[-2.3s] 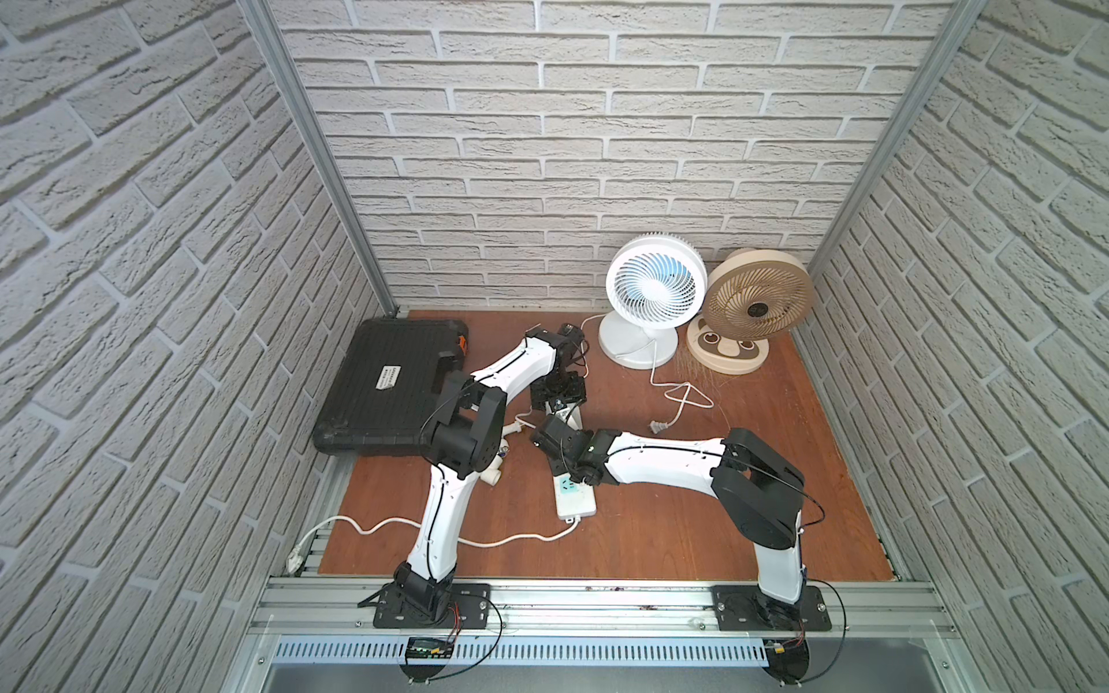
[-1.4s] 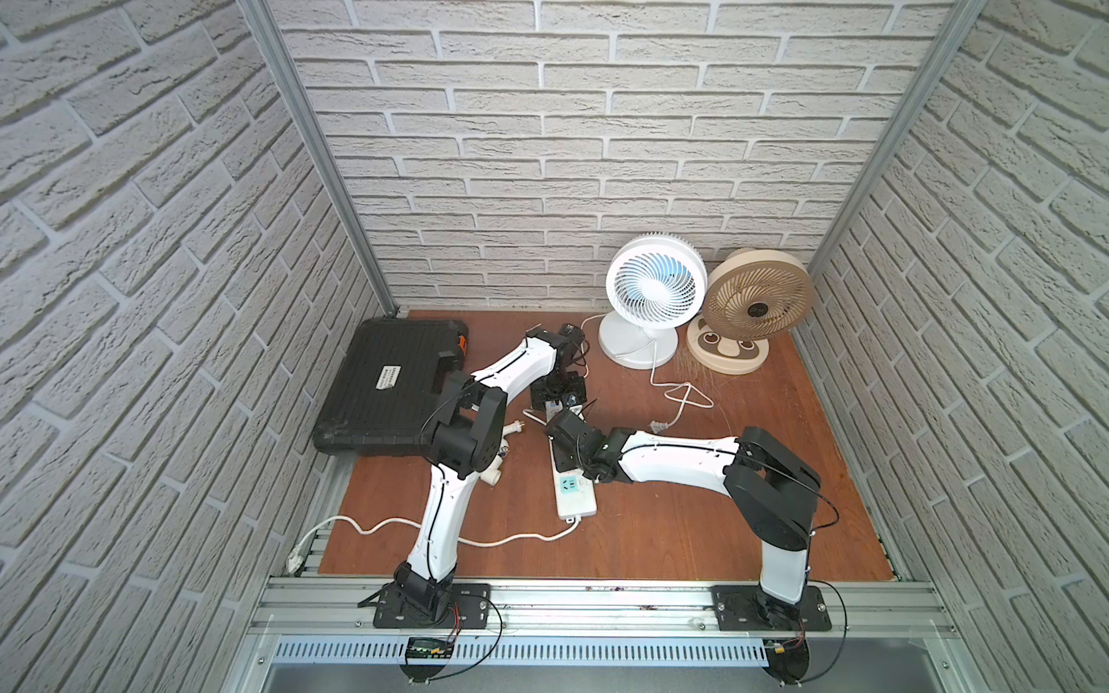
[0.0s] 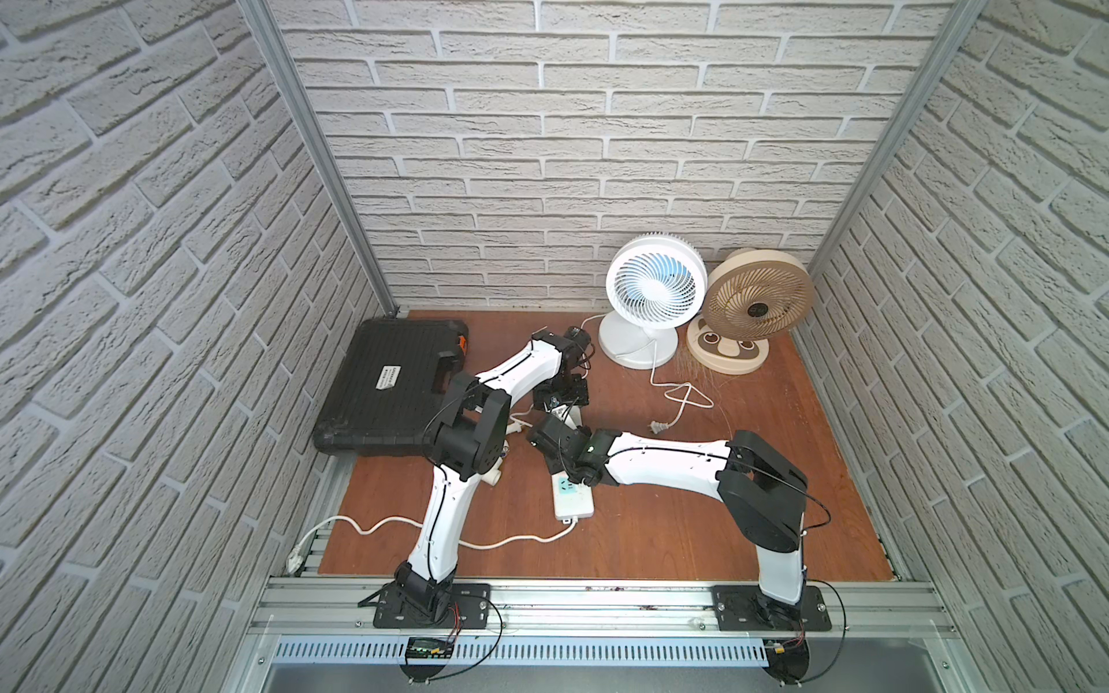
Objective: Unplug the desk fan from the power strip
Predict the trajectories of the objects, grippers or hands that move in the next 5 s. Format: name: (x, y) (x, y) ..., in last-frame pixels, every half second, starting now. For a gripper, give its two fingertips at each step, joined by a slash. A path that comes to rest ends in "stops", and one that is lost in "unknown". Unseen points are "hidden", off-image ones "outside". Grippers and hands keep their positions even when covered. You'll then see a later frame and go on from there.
left gripper: (537, 409)/(586, 405) (538, 412)/(587, 409) (541, 409)/(591, 409) (539, 380)/(584, 380) (523, 377)/(556, 386) (507, 374)/(528, 391) (501, 371)/(516, 393) (498, 372)/(515, 395) (489, 379)/(509, 403) (466, 390)/(496, 408) (433, 402)/(478, 409)
right gripper: (553, 445)/(560, 430) (553, 445)/(560, 430) (554, 444)/(559, 429) (552, 434)/(557, 420) (555, 401)/(559, 388) (558, 368)/(562, 356) (558, 357)/(561, 344) (557, 360)/(561, 342) (569, 369)/(574, 346) (619, 394)/(647, 374) (690, 426)/(756, 414)

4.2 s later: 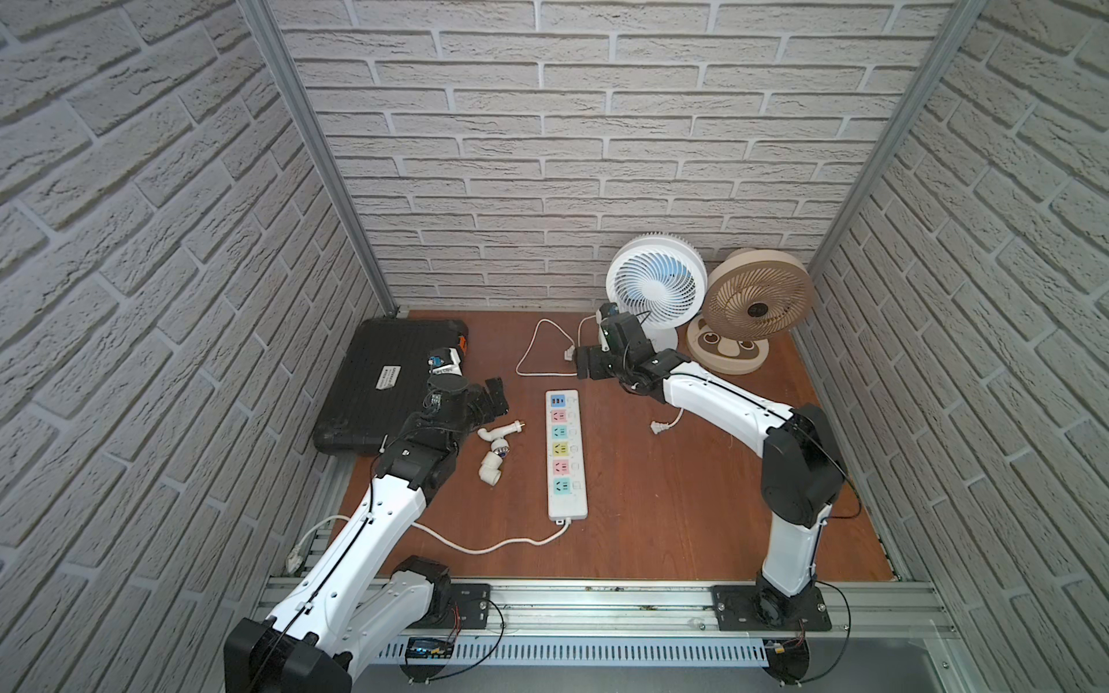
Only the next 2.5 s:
left gripper: (485, 383)/(506, 407) (453, 395)/(489, 408) (421, 416)/(475, 414) (406, 432)/(470, 419) (414, 412)/(474, 406) (416, 407)/(476, 405)
right gripper: (577, 374)/(582, 350) (647, 407)/(691, 390) (698, 424)/(765, 417) (707, 421)/(773, 421) (711, 404)/(774, 403) (708, 407)/(772, 405)

